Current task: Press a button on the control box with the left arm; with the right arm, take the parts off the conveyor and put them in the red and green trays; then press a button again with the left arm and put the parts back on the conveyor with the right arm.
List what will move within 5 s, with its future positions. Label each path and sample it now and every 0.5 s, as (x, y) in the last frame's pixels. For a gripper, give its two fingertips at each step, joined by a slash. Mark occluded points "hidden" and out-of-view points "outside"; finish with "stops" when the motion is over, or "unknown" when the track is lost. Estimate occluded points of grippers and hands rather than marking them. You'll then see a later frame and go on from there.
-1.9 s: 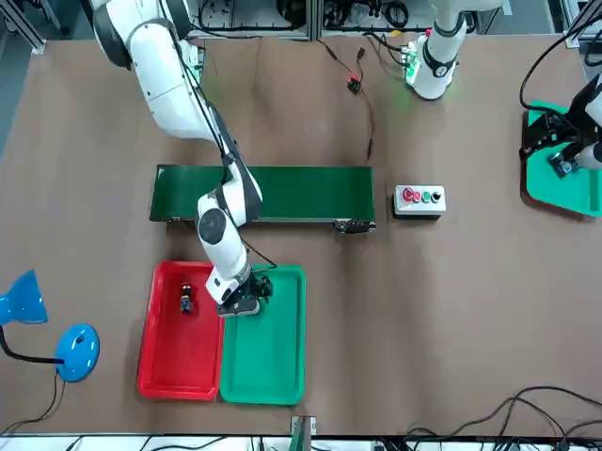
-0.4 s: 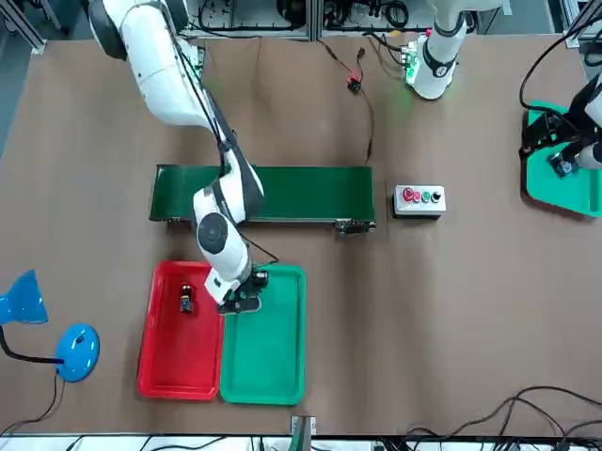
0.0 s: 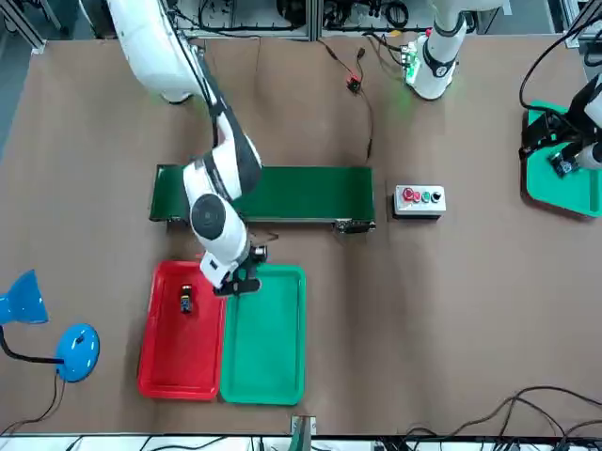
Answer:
left gripper: (243, 277)/(256, 274) (255, 237)/(268, 234) (262, 219)/(276, 216) (267, 208)/(279, 205) (271, 199)/(283, 196) (275, 195)/(287, 192) (275, 193)/(287, 191) (275, 193)/(288, 191) (271, 195)/(289, 192) (255, 206)/(283, 200) (203, 241)/(235, 233)

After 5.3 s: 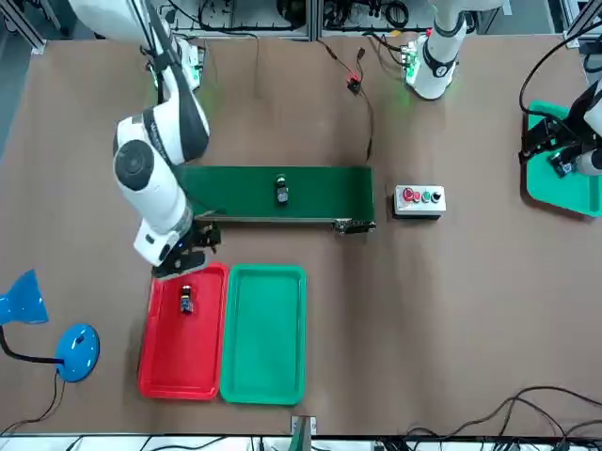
left gripper: (182, 258)/(214, 249) (171, 297)/(201, 288) (172, 307)/(200, 300) (172, 312)/(198, 306) (173, 305)/(197, 300) (179, 302)/(193, 298) (178, 300)/(191, 296) (164, 289)/(177, 284) (154, 258)/(167, 253) (148, 228)/(161, 222) (157, 216)/(169, 211)

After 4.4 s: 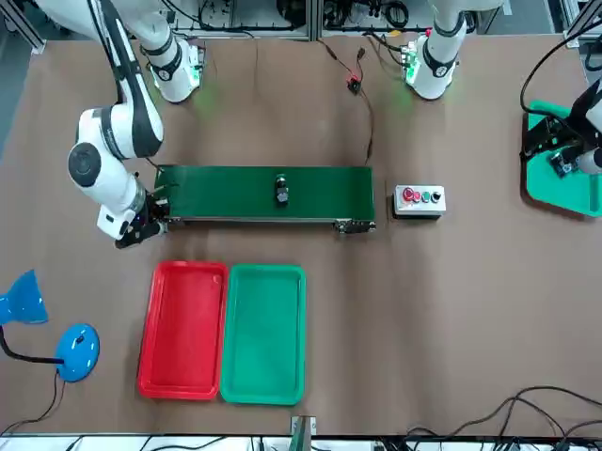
left gripper: (147, 230)/(160, 225) (155, 219)/(168, 213) (163, 209)/(175, 204) (166, 207)/(179, 202) (170, 205)/(182, 201) (168, 206)/(186, 199) (158, 214)/(183, 204) (123, 215)/(154, 207) (75, 209)/(112, 204) (27, 202)/(70, 202) (8, 193)/(53, 193)

